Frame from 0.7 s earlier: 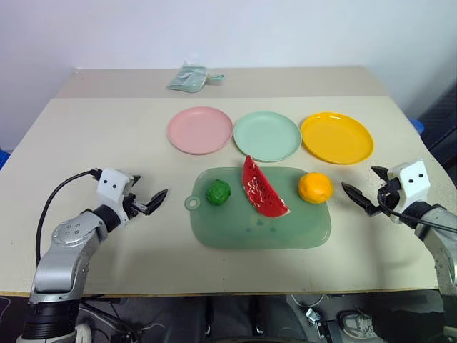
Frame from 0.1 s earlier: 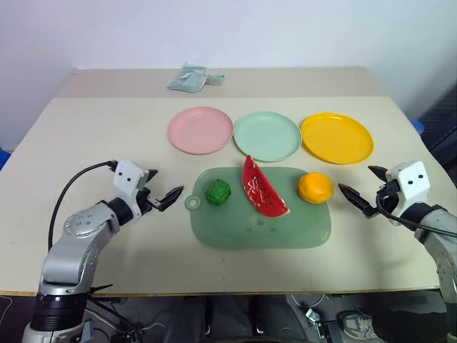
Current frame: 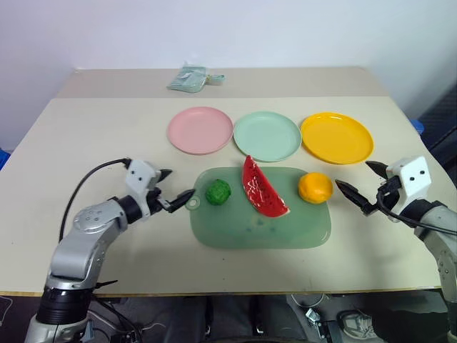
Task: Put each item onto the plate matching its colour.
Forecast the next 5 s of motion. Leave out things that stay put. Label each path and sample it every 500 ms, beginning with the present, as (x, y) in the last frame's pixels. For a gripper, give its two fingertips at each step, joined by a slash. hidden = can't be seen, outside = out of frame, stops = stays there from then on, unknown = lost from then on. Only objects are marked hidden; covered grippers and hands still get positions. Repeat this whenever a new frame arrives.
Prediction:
green toy vegetable: (218, 192) (218, 190) (220, 184) (249, 161) (270, 147) (279, 147) (279, 147) (277, 147) (279, 148) (281, 148) (283, 148)
red watermelon slice: (262, 190) (262, 190) (262, 190) (264, 190) (264, 189) (264, 189) (264, 189) (262, 187) (263, 178) (265, 170) (231, 134)
left gripper: (173, 171)/(196, 189) (194, 178)/(211, 195) (213, 181)/(226, 194) (238, 141)/(254, 151) (225, 124)/(244, 137) (198, 142)/(219, 161) (218, 149)/(238, 170) (217, 149)/(237, 169) (233, 155)/(247, 172) (248, 162)/(257, 175) (219, 132)/(231, 142)
right gripper: (365, 161)/(335, 179) (308, 174)/(284, 199) (265, 182)/(244, 212) (269, 168)/(246, 197) (280, 161)/(255, 187) (291, 166)/(267, 190) (287, 171)/(264, 198) (284, 171)/(262, 198) (291, 180)/(270, 208) (298, 188)/(279, 219) (291, 181)/(271, 211)

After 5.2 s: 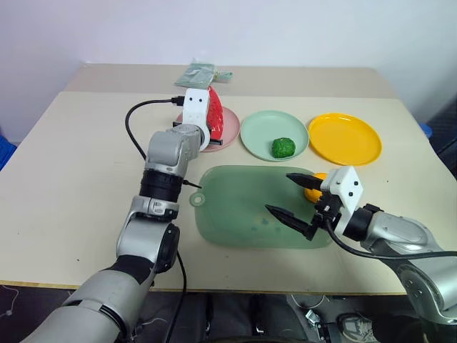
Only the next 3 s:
orange fruit: (321, 188) (318, 187) (321, 188) (322, 186) (324, 183) (332, 169) (343, 147)
left gripper: (200, 116)/(214, 124) (191, 108)/(213, 113) (196, 158)/(216, 174) (205, 163)/(223, 182) (214, 169)/(231, 191) (210, 171)/(226, 195) (197, 168)/(216, 190)
right gripper: (286, 175)/(265, 205) (327, 171)/(299, 191) (329, 174)/(306, 188) (331, 175)/(308, 188) (334, 176)/(311, 189) (343, 160)/(319, 172) (354, 136)/(329, 148)

